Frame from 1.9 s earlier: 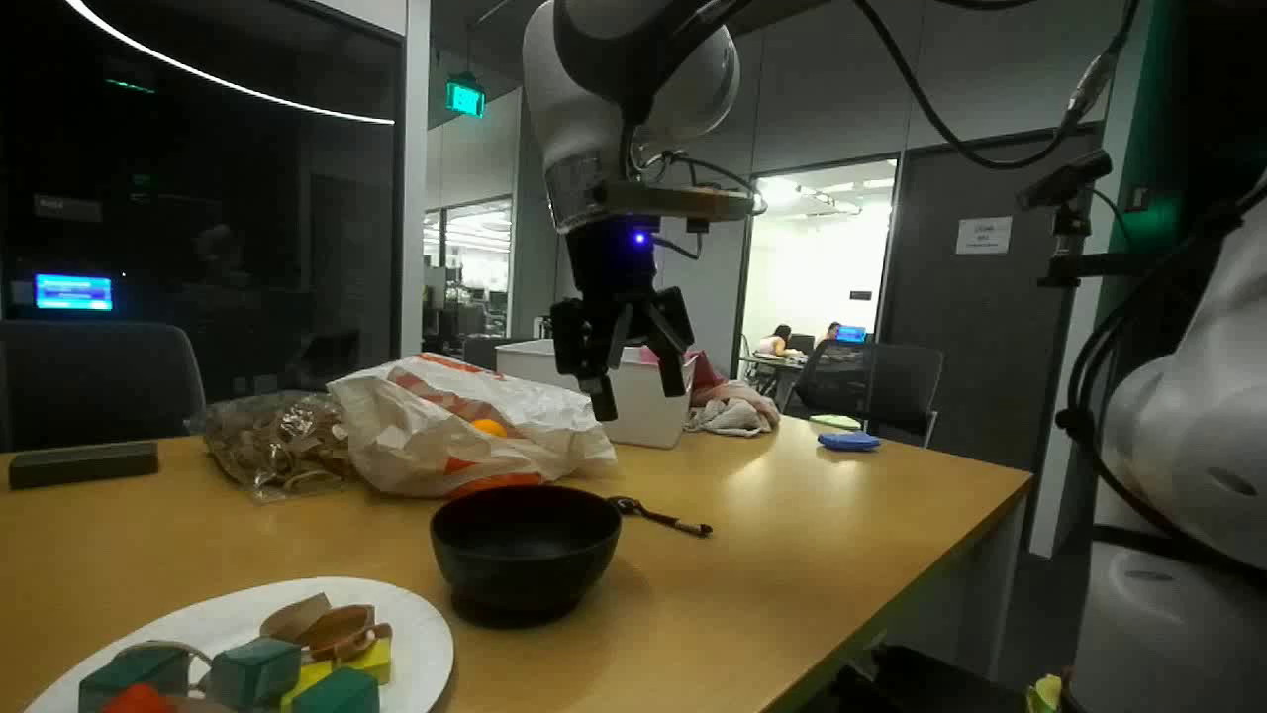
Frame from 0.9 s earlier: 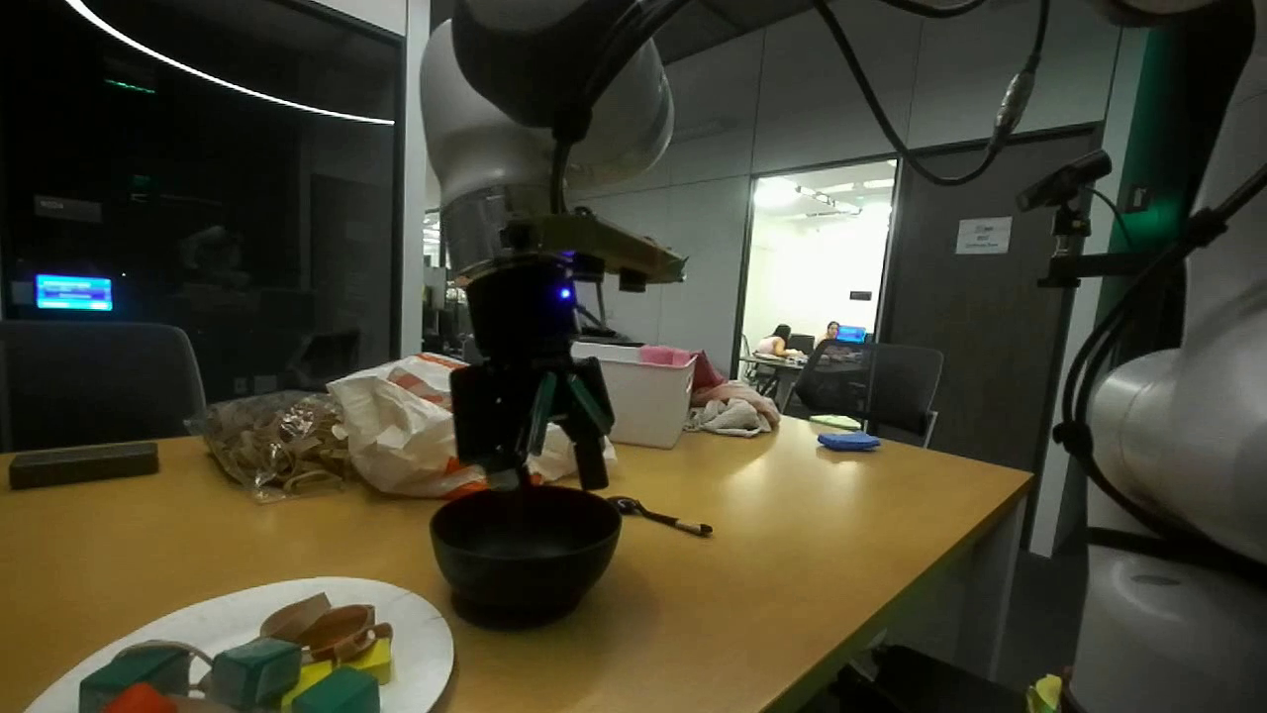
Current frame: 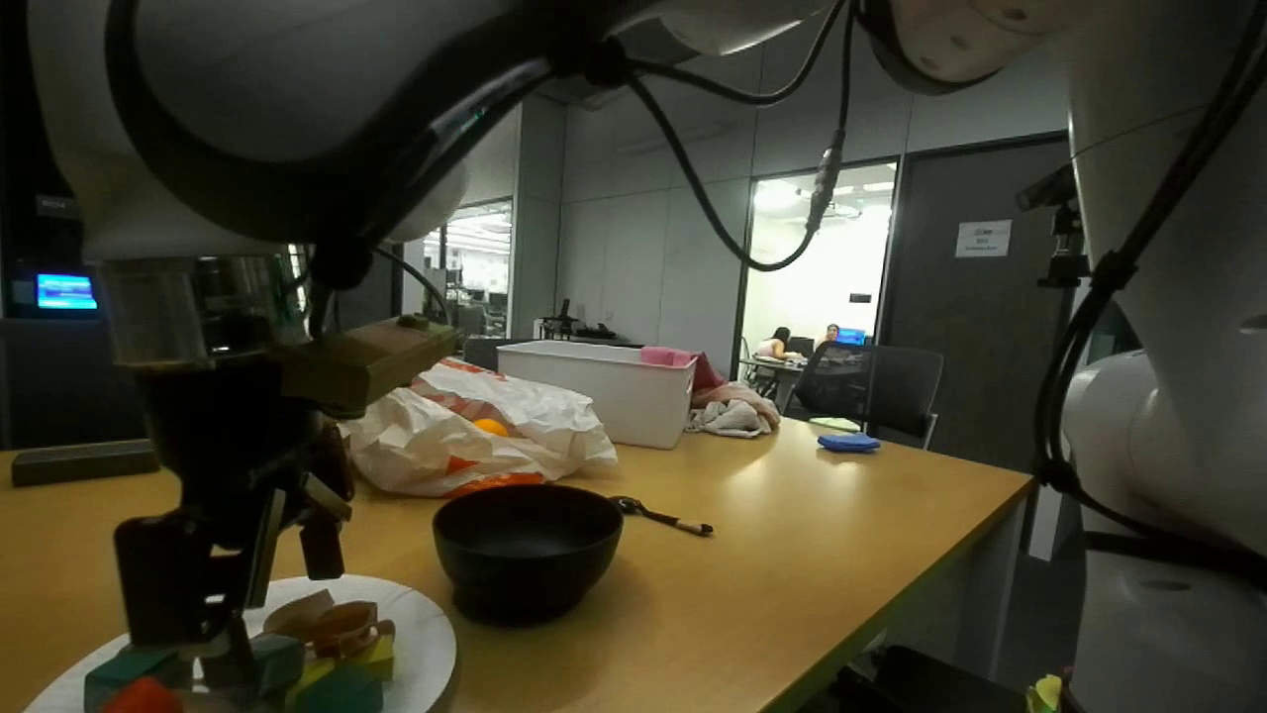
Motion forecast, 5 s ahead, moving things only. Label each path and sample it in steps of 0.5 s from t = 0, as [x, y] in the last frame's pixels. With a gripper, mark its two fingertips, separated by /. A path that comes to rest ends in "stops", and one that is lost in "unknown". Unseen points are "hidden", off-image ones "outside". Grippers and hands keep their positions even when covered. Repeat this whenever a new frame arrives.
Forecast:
green cube block: [255, 671] [270, 663] [275, 658] [296, 630] [298, 554] [333, 431] [453, 459] [532, 492] [531, 537] [531, 560] [531, 560]
wide tan rubber band: [339, 626] [340, 621] [337, 632] [340, 620] [337, 565] [364, 445] [478, 471] [549, 499] [533, 527] [525, 543] [525, 543]
wide tan rubber band: [297, 620] [303, 611] [297, 624] [253, 660] [261, 656] stops
gripper: [324, 579]/[240, 678] [342, 581]/[271, 658] [339, 632]/[257, 701] [337, 633]/[301, 660] [330, 568]/[294, 587] [361, 390]/[324, 392] [518, 433]/[490, 438] [565, 486]/[527, 499] [511, 471]/[441, 497] [405, 578]/[302, 655] [235, 634]/outside

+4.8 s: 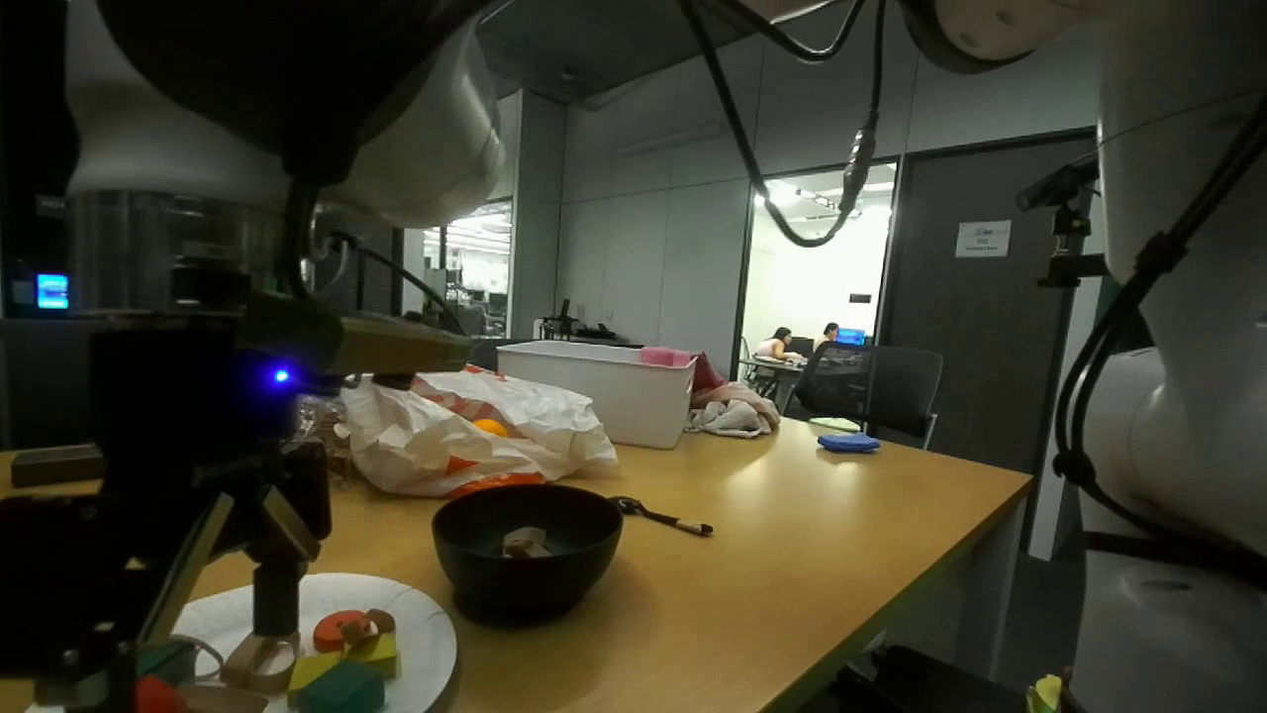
red block: [143, 709] [170, 699] [197, 686] [214, 628] [244, 472] [408, 422] [507, 463] [505, 527] [491, 547] stops
wide tan rubber band: [218, 699] [228, 693] [238, 685] [243, 634] [268, 483] [427, 434] [526, 479] [547, 531] stops
thin rubber band: [166, 662] [171, 656] [153, 659] [101, 677] stops
gripper: [275, 634]/outside [240, 634]/outside [253, 669]/outside [222, 674]/outside [253, 482]/[198, 510] [433, 396]/[396, 408] [535, 461]/[501, 476] [552, 457]/[489, 483] [486, 479]/[408, 518] [403, 587]/[313, 676] [389, 604]/[333, 693]

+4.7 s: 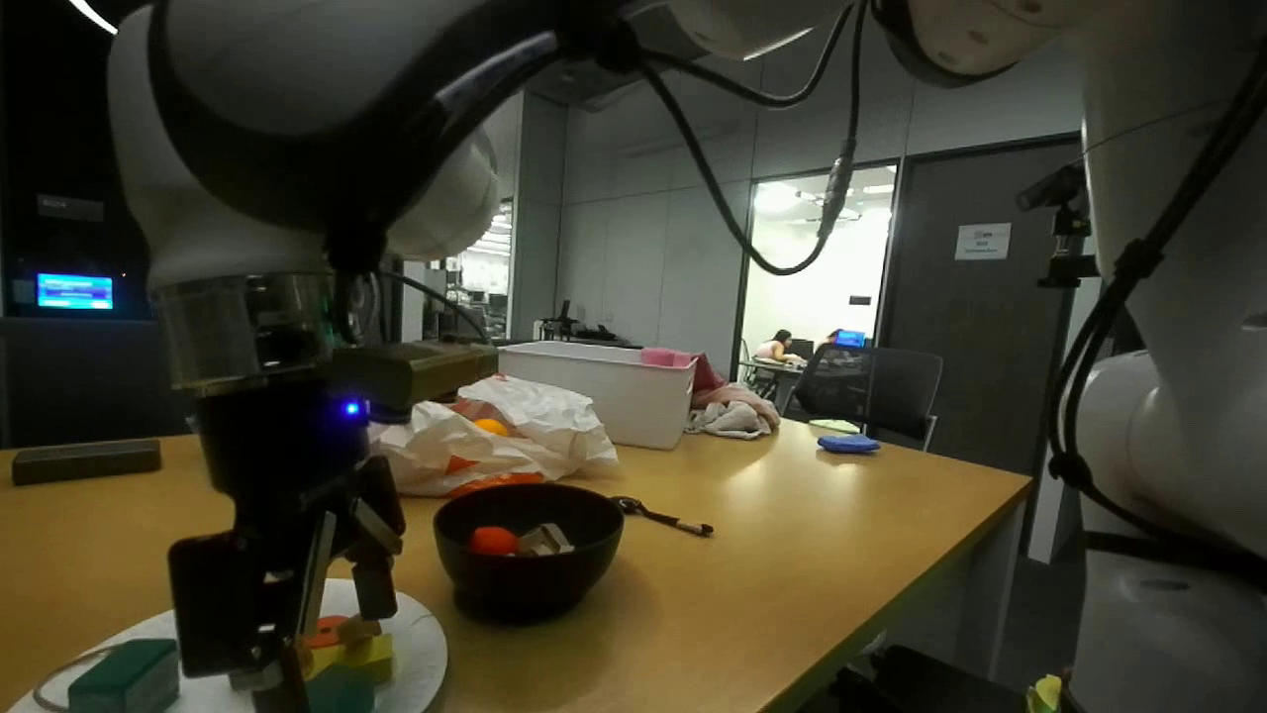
white paper plate: [224, 677] [226, 679] [229, 681] [223, 684] [213, 688] [210, 689] [210, 689] [191, 691] [155, 693] stops
green hexagonal block: [331, 697] [336, 696] [340, 696] [335, 698] [322, 702] [319, 703] [319, 703] [319, 703] hidden hidden [255, 701]
green rectangular block: [127, 677] [129, 678] [132, 679] [125, 680] [112, 681] [109, 681] [109, 681] [83, 685] [35, 690] stops
yellow block: [362, 658] [366, 653] [371, 649] [361, 655] [342, 668] [337, 671] [337, 671] [321, 674] [293, 677] hidden [277, 660]
yellow wedge block: [311, 671] [312, 671] [312, 671] [302, 676] [284, 683] [279, 685] [279, 685] hidden hidden hidden hidden
wide tan rubber band: [269, 662] [273, 663] [276, 665] [266, 670] [247, 677] [241, 679] [241, 679] hidden [174, 689] hidden [164, 689]
wide tan rubber band: [358, 630] [358, 626] [358, 623] [348, 621] [331, 620] [329, 623] [333, 626] hidden hidden hidden hidden
gripper: [379, 618]/outside [397, 589]/[348, 670] [402, 614]/[348, 692] [410, 641]/[375, 695] [370, 644]/[364, 651] [357, 619]/[319, 656] [387, 640]/outside [369, 690]/outside [326, 675]/outside [288, 673]/outside [279, 635]/outside

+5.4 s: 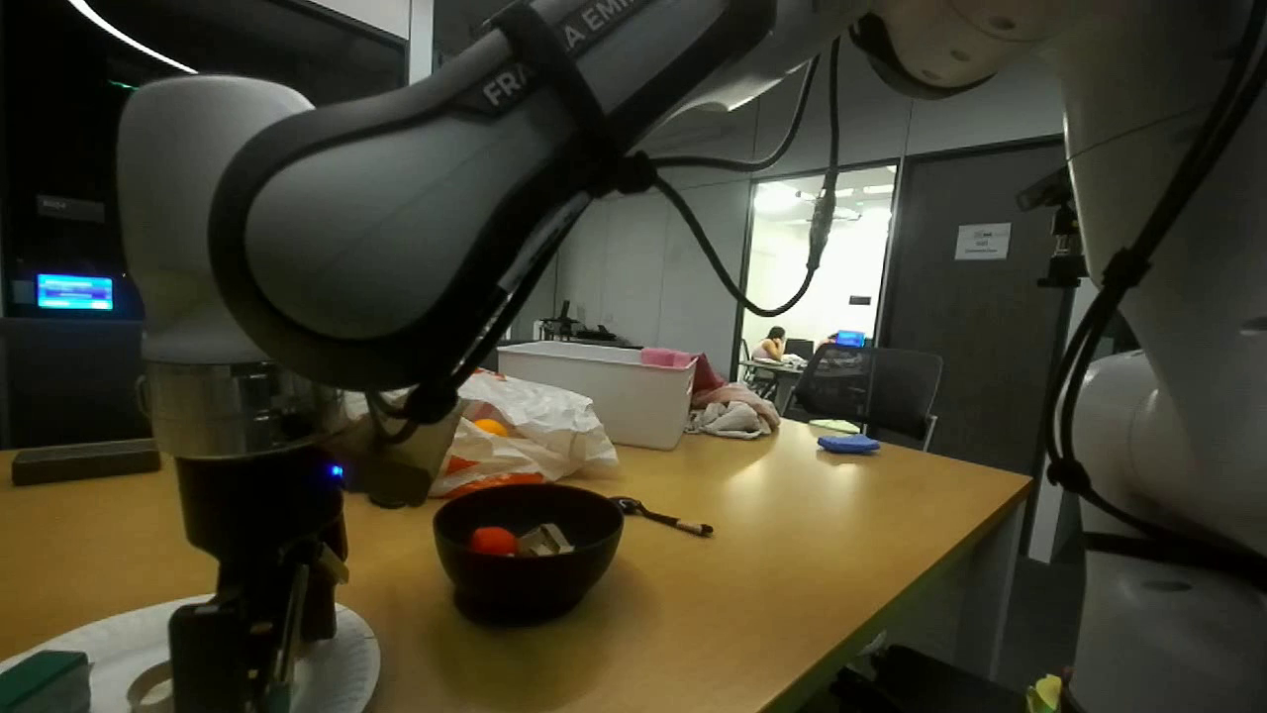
green hexagonal block: [265, 711] hidden [255, 705] [226, 555] [366, 410] [504, 440] [559, 528] [572, 553] stops
yellow block: hidden hidden hidden [257, 523] [386, 400] [522, 430] [544, 521] [544, 551] stops
gripper: [315, 640]/outside [312, 656]/outside [306, 649]/outside [279, 527]/[226, 584] [405, 398]/[363, 430] [541, 426]/[507, 456] [583, 450]/[535, 490] [546, 463]/[488, 507] [436, 537]/[350, 610] [298, 614]/outside [248, 610]/[137, 707]

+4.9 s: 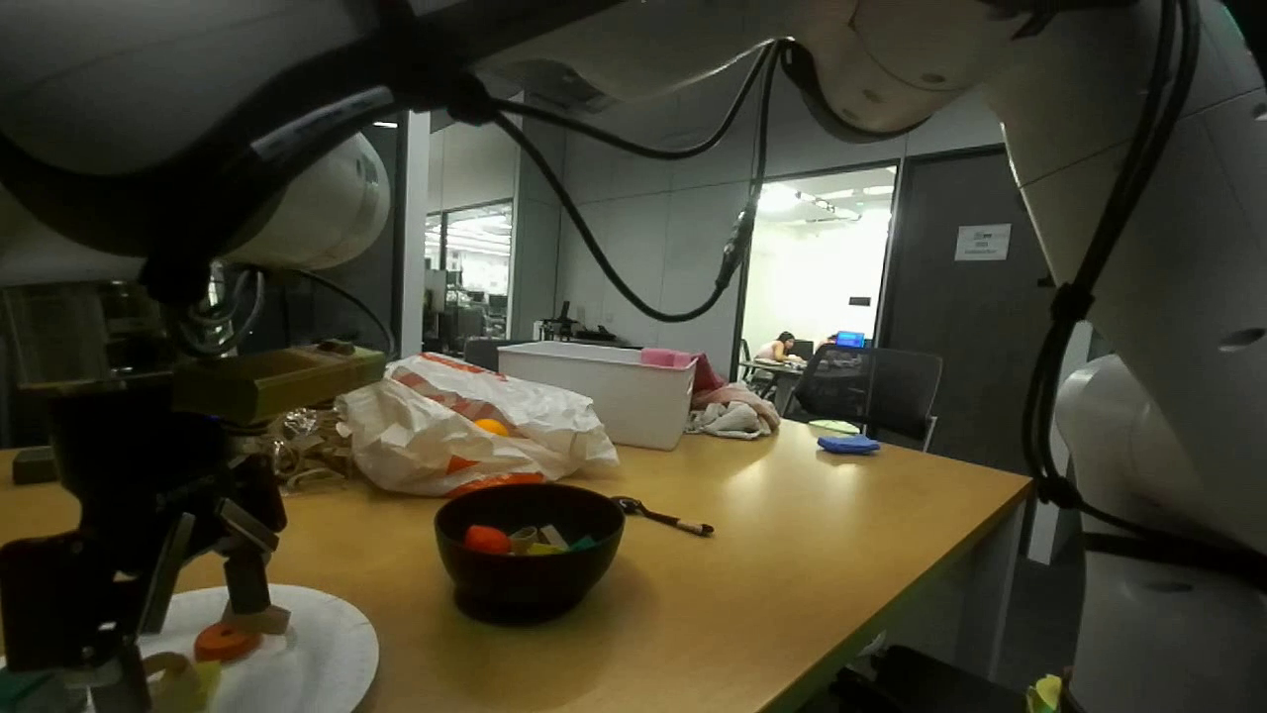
white paper plate: [150, 685] [148, 688] [145, 691] [136, 696] [126, 701] [115, 707] stops
green rectangular block: [28, 687] [24, 690] [20, 693] [14, 697] [7, 702] stops
yellow wedge block: [188, 685] [189, 684] [190, 683] [181, 682] [171, 680] [161, 677] stops
orange disc: [226, 642] [218, 644] [211, 647] [189, 648] [164, 648] [140, 648] stops
wide tan rubber band: [255, 618] [252, 626] [248, 635] [256, 595] [266, 548] [277, 500] [435, 422] [546, 482] [567, 510] [569, 525] [570, 539]
gripper: [250, 612]/[136, 711] [267, 622]/outside [268, 642]/outside [244, 661]/[217, 688] [237, 657]/[229, 665] [274, 510]/[265, 517] [441, 410]/[434, 414] [545, 436]/[536, 443] [546, 430]/[501, 462] [434, 484]/[341, 548] [303, 579]/[171, 667]

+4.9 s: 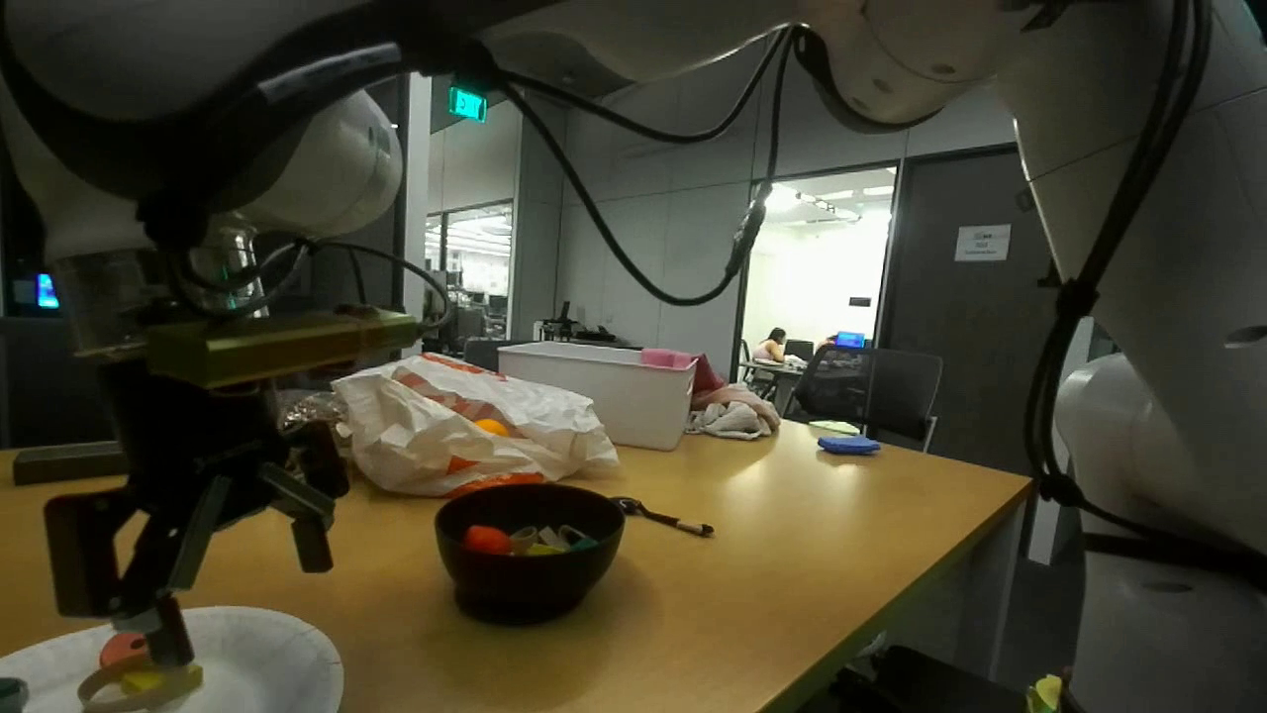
yellow wedge block: [160, 677] [160, 677] [160, 677] [157, 681] [205, 620] [309, 560] [432, 522] [533, 501] [542, 539] stops
wide tan rubber band: [135, 683] [135, 683] [135, 683] [146, 687] [204, 624] [310, 561] [434, 524] [538, 502] [558, 535] stops
gripper: [316, 571]/[187, 658] [262, 608]/[127, 694] [221, 642]/outside [186, 674]/outside [222, 637]/[176, 672] [329, 462]/[297, 482] [495, 440]/[472, 456] [552, 472]/[515, 500] [526, 453]/[457, 505] [428, 493]/[332, 568] [299, 581]/[164, 693]

